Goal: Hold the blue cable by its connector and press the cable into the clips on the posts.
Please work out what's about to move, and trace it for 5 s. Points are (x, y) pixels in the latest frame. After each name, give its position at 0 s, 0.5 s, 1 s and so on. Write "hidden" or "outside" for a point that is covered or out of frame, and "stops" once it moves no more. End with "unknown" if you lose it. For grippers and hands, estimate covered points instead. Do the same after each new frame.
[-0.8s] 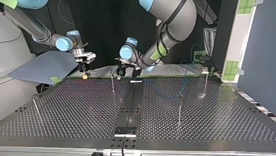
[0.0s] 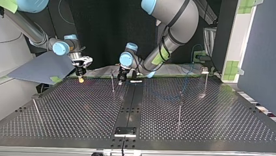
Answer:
robot's left gripper: (120, 84) (123, 83) (126, 81) (121, 83) (122, 78) (119, 72) (116, 69) (116, 69) (116, 69) (116, 70) (119, 72)

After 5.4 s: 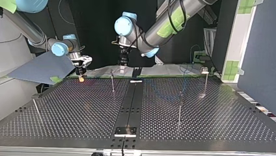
blue cable: (144, 79) (144, 79) (143, 79) (142, 79) (140, 79) (138, 79) stops
robot's left gripper: (122, 70) (126, 63) (129, 55) (135, 48) (141, 41) (146, 36) stops
robot's right gripper: (84, 78) (84, 78) (83, 77) (78, 76) (70, 76) (64, 83) (61, 86) stops

